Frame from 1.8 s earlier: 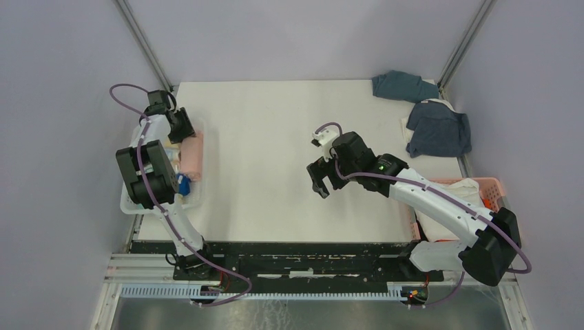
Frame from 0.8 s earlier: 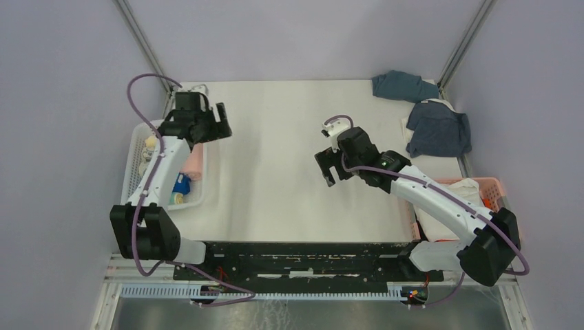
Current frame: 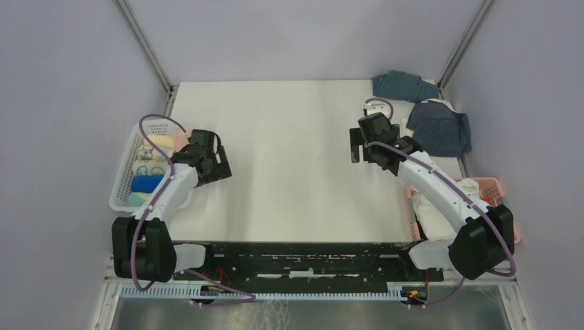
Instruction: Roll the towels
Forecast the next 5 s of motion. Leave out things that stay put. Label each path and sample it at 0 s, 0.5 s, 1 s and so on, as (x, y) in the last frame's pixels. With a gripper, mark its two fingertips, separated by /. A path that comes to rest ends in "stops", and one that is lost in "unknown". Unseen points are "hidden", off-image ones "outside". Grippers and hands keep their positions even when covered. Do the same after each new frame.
dark blue towel: (439, 129) (439, 129) (439, 129) (438, 129) (377, 104) (329, 115) (311, 154) (311, 154) (311, 154) (311, 155) (305, 145)
robot's left gripper: (202, 183)/(225, 175) (212, 169)/(234, 162) (222, 167)/(243, 162) (245, 157)/(265, 156) (250, 155)/(270, 155) (247, 156)/(268, 156) (252, 163)/(272, 163) (270, 143)/(284, 142) (284, 129)/(296, 130) (292, 130)/(297, 130) (294, 133)/(294, 133)
robot's right gripper: (359, 154)/(386, 151) (400, 134)/(422, 141) (408, 146)/(421, 153) (421, 145)/(421, 145) (388, 64)/(388, 64) (337, 84)/(338, 84) (359, 144)/(368, 143) (326, 153)/(336, 151) (328, 165)/(338, 162) stops

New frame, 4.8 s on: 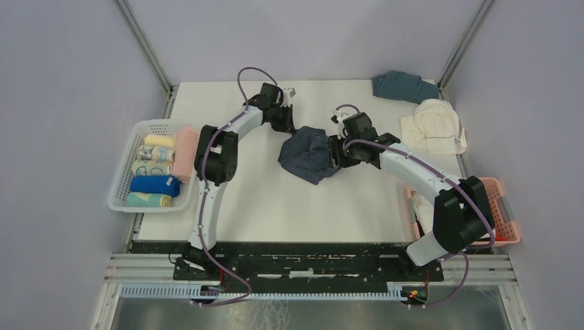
dark blue towel: (311, 155) (298, 133) (276, 127) (262, 141) (253, 158) (252, 154) (272, 154) (279, 159) (278, 160) (278, 160) (280, 134)
robot's left gripper: (296, 133)/(296, 133) (282, 103)/(282, 103) (253, 86)/(253, 86) (231, 135)/(231, 135) (214, 144)/(214, 144) (201, 136)/(201, 136) (195, 119)/(195, 119) (216, 143)/(216, 143) (215, 143)/(215, 143) (214, 142)/(214, 142) (199, 83)/(199, 83)
robot's right gripper: (328, 166)/(338, 163) (327, 162)/(337, 160) (317, 154)/(327, 151) (304, 155)/(313, 152) (289, 150)/(300, 147) (297, 145)/(297, 145) (355, 107)/(368, 105) (348, 160)/(363, 157) (345, 167)/(357, 164) (347, 158)/(354, 157) (373, 102)/(373, 102)

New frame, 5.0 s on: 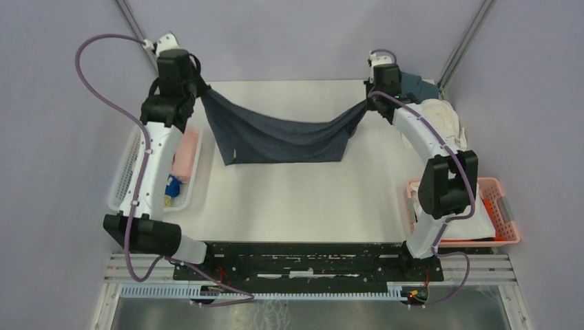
dark blue towel: (280, 133) (297, 111) (303, 146) (306, 171) (308, 164) (309, 158) (310, 159) (310, 164) stops
robot's left gripper: (198, 81)/(198, 81) (198, 83)/(198, 83) (189, 115)/(189, 115) (216, 131)/(216, 131) (219, 121)/(219, 121) (222, 119)/(222, 119) (219, 132)/(219, 132) (216, 148)/(216, 148) (216, 155)/(216, 155) (215, 163)/(215, 163) (210, 172)/(219, 166)
robot's right gripper: (374, 101)/(374, 101) (413, 82)/(413, 82) (422, 120)/(422, 120) (392, 132)/(392, 132) (396, 123)/(396, 123) (399, 122)/(399, 122) (406, 136)/(406, 136) (409, 150)/(409, 150) (409, 155)/(409, 155) (408, 164)/(409, 164) (407, 165)/(420, 167)

